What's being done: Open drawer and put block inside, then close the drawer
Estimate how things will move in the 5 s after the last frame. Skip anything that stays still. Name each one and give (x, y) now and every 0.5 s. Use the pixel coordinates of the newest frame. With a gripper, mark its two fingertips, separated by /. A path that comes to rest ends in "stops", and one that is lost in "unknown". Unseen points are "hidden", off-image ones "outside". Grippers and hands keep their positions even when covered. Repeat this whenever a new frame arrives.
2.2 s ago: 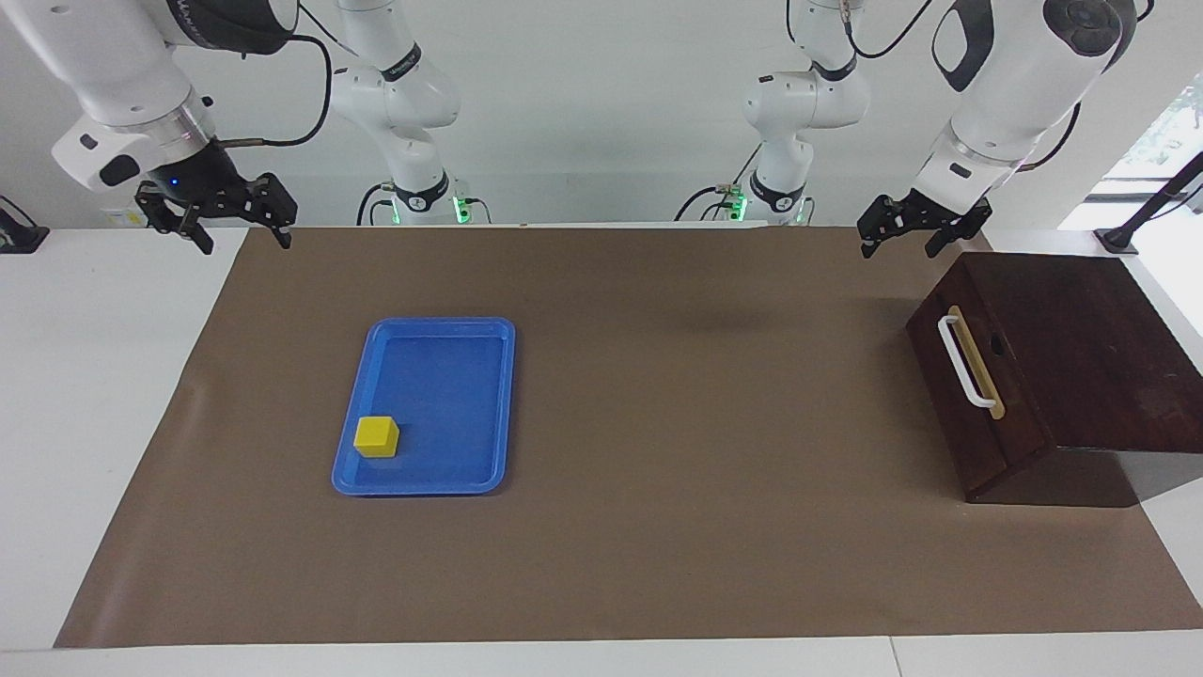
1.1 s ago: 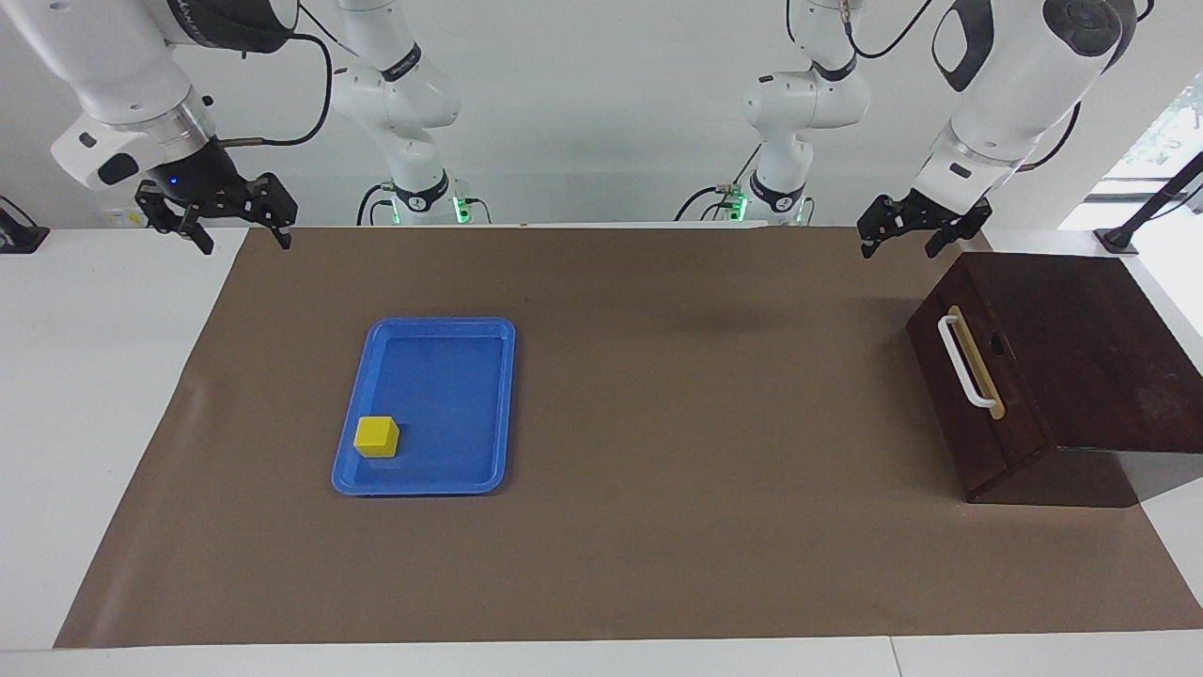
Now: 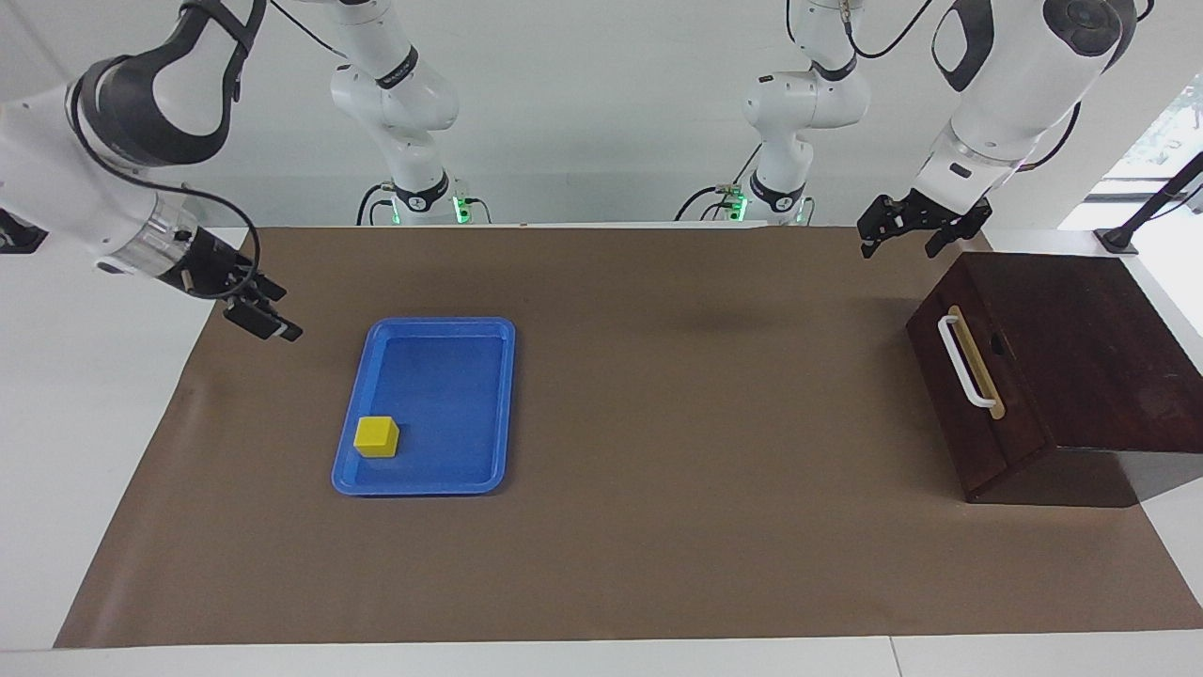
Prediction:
robot's left gripper: (870, 251)/(929, 250) (871, 251)/(930, 250) (876, 253)/(937, 250) (892, 269)/(959, 262) (892, 311)/(961, 303) (904, 352)/(970, 345) (910, 366)/(975, 361) (917, 373)/(981, 366) (921, 375)/(983, 366) (915, 376)/(977, 368) (908, 377)/(969, 369)
robot's right gripper: (281, 297)/(297, 333) (316, 339)/(313, 385) (340, 378)/(332, 427) (351, 401)/(342, 449) (356, 412)/(349, 461) (361, 413)/(354, 462) (373, 414)/(368, 463) (369, 416)/(364, 464) (371, 424)/(366, 462) (372, 430)/(369, 459) (388, 416)/(386, 445)

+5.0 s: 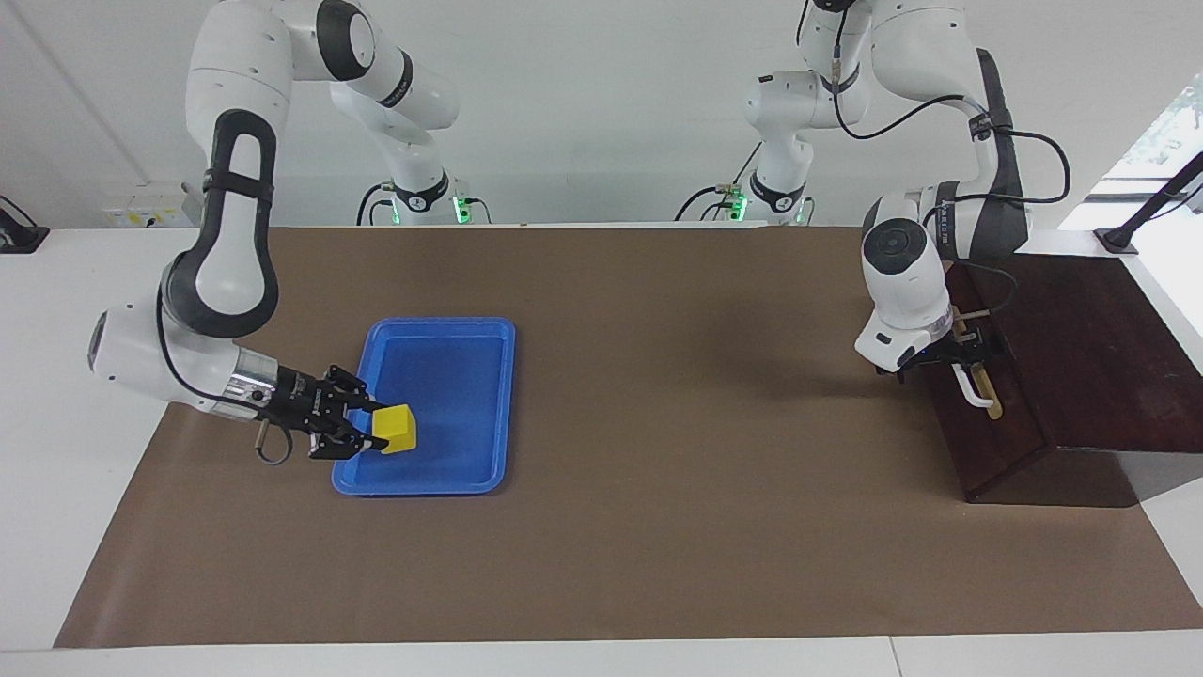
yellow block: (393, 429) (422, 403) (469, 368) (505, 341) (503, 342) (502, 342) (502, 342) (528, 336) (571, 328) (611, 323) (631, 327)
wooden drawer with white handle: (983, 374) (975, 373) (961, 370) (949, 367) stops
robot's left gripper: (907, 377)/(968, 369) (883, 380)/(943, 373) (860, 379)/(919, 374) (843, 378)/(901, 375) (836, 377)/(894, 375) (841, 365)/(902, 364) (832, 341)/(898, 335) (772, 336)/(817, 305) (747, 337)/(754, 289) (705, 355)/(698, 302) (689, 351)/(679, 298)
robot's right gripper: (390, 414)/(388, 443) (441, 362)/(439, 393) (497, 326)/(497, 358) (498, 325)/(497, 358) (496, 326)/(496, 359) (494, 327)/(494, 360) (494, 327)/(493, 360) (509, 323)/(509, 356) (565, 314)/(567, 346) (605, 306)/(608, 337) (626, 312)/(627, 344)

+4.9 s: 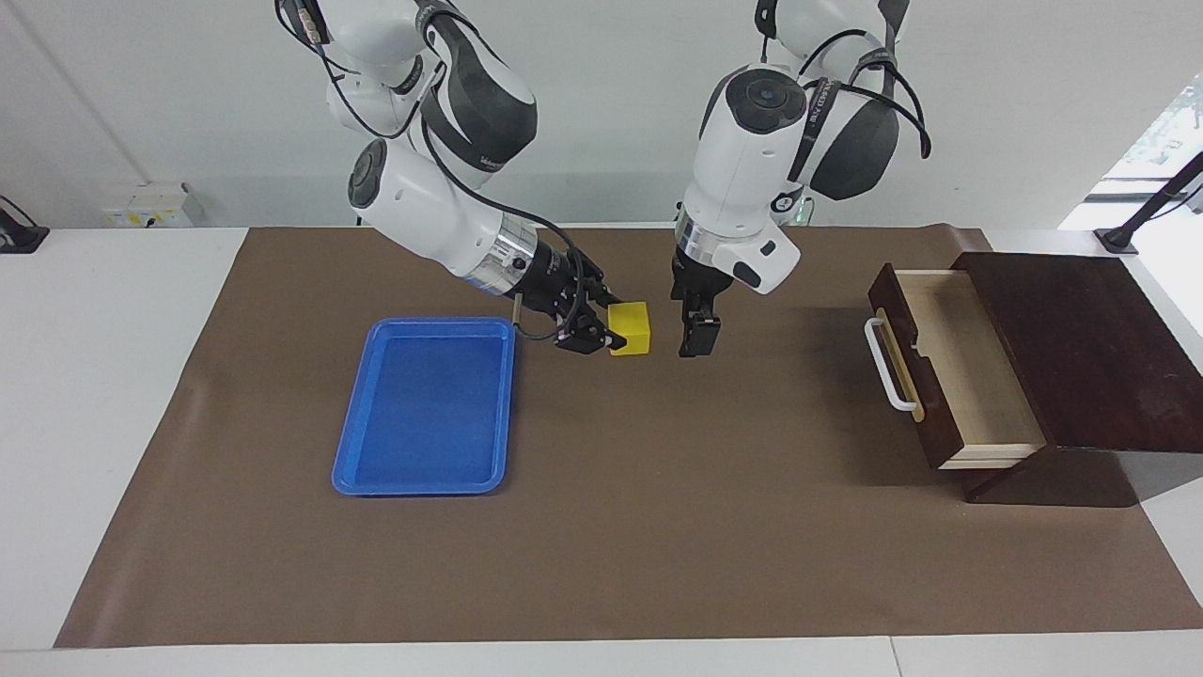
yellow block: (628, 327) (641, 327) (641, 327) (641, 327) (641, 327) (642, 327) (642, 325) (640, 324) (675, 334) (854, 372) (941, 345)
robot's left gripper: (690, 353)/(680, 301) (689, 350)/(678, 297) (676, 346)/(666, 293) (667, 344)/(657, 293) (658, 346)/(649, 294) (657, 346)/(649, 305) (657, 344)/(651, 314) (653, 343)/(648, 313) (703, 358)/(697, 328) (876, 393)/(871, 360) (975, 354)/(967, 323)
robot's right gripper: (621, 311)/(622, 343) (633, 311)/(634, 343) (633, 310)/(634, 341) (633, 310)/(634, 341) (633, 310)/(634, 341) (633, 308)/(634, 339) (633, 308)/(635, 338) (627, 298)/(627, 348) (586, 309)/(578, 366) (440, 336)/(439, 386) (345, 342)/(382, 369)

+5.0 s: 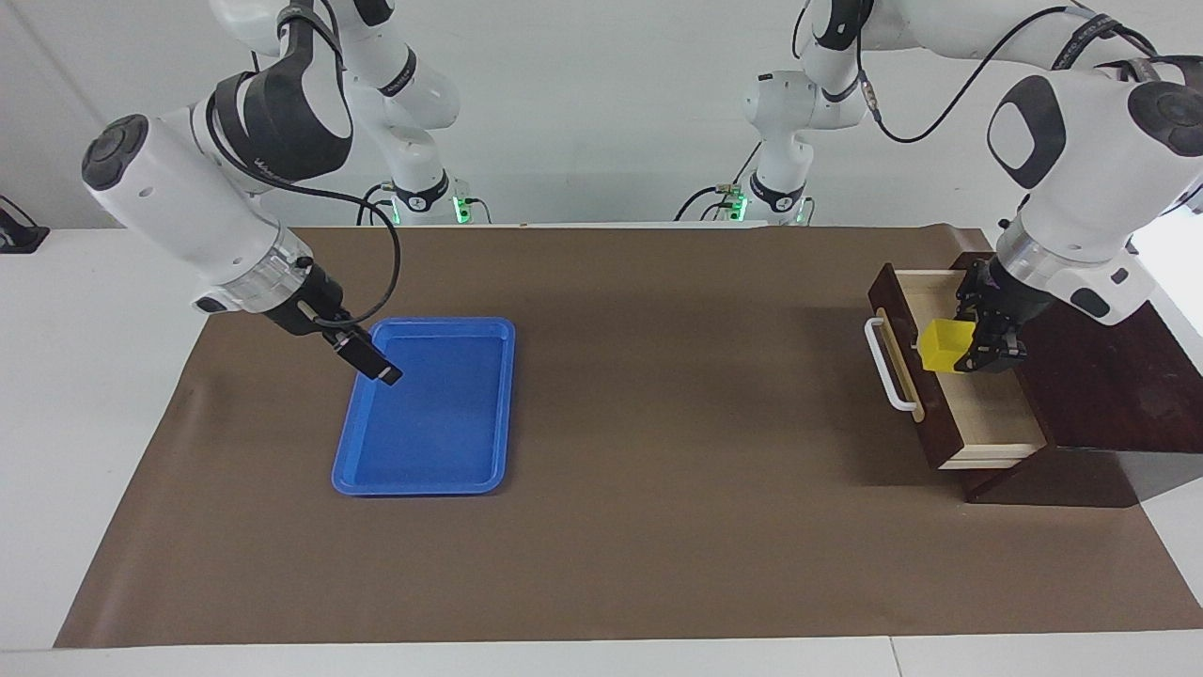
yellow block: (945, 344) (974, 343) (973, 352) (966, 353) (949, 351) stops
robot's left gripper: (975, 354)/(966, 322) (996, 361)/(984, 331) (994, 369)/(982, 340) (975, 371)/(966, 343) (961, 367)/(953, 339) (960, 365)/(952, 337) (967, 372)/(953, 325) (995, 359)/(975, 311) (960, 315)/(954, 269) (923, 301)/(957, 269) (904, 287)/(957, 269)
robot's right gripper: (341, 341)/(380, 367) (241, 307)/(300, 314) (185, 240)/(259, 234) (211, 231)/(280, 223) (215, 253)/(284, 246) (215, 242)/(284, 236) stops

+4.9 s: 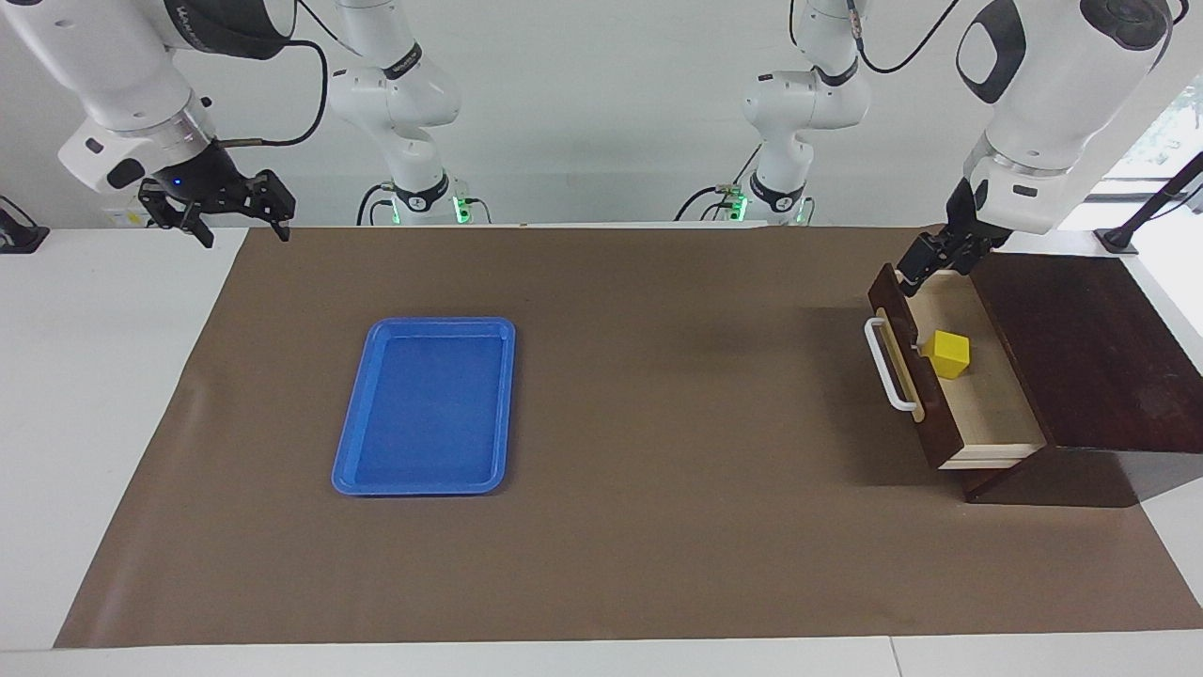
wooden drawer with white handle: (945, 367) (945, 367) (945, 367) (945, 367) (945, 367) (945, 367) (945, 367) (945, 367) (946, 367) (954, 369) (975, 374)
robot's left gripper: (910, 288)/(961, 268) (865, 293)/(923, 285) (835, 311)/(894, 314) (843, 335)/(901, 336) (870, 346)/(927, 344) (897, 346)/(954, 344) (868, 339)/(927, 339) (826, 347)/(885, 349) (841, 368)/(899, 368) (874, 371)/(932, 368) (921, 369)/(979, 363)

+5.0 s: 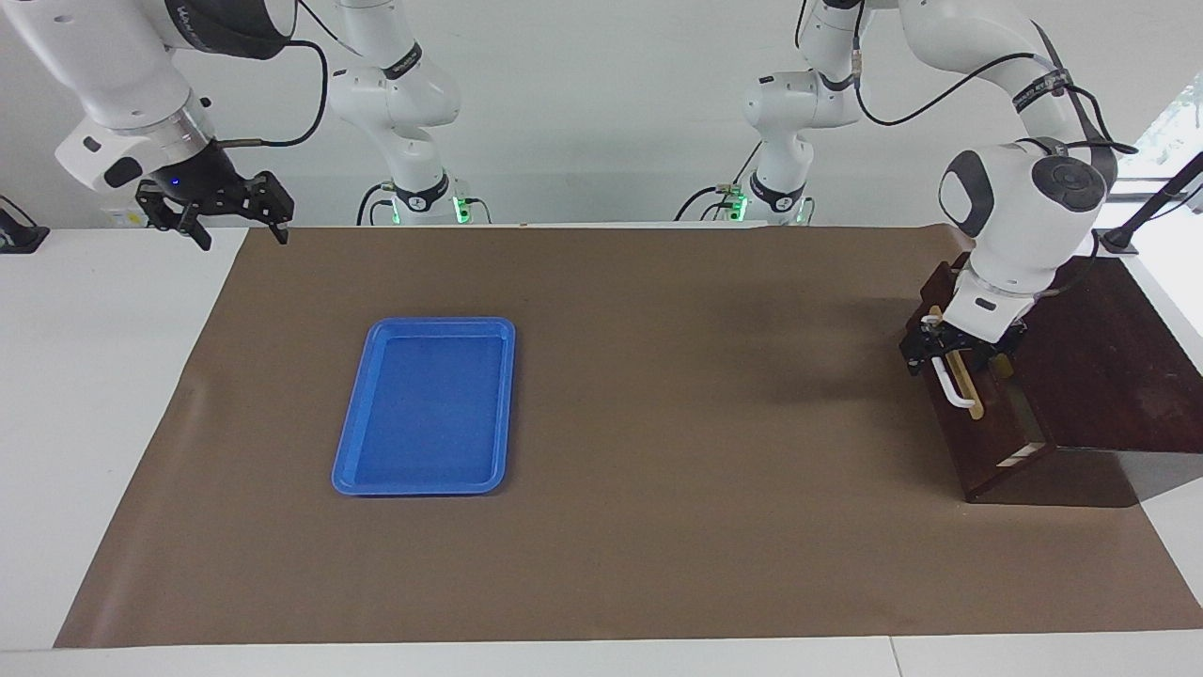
robot's left gripper: (918, 369)/(977, 364) (932, 366)/(991, 362) (937, 354)/(996, 350) (929, 299)/(991, 296) (912, 265)/(975, 264) (900, 259)/(966, 261) (907, 269)/(972, 268) (921, 260)/(984, 255) (920, 255)/(984, 251) (907, 250)/(969, 249) (902, 245)/(963, 244)

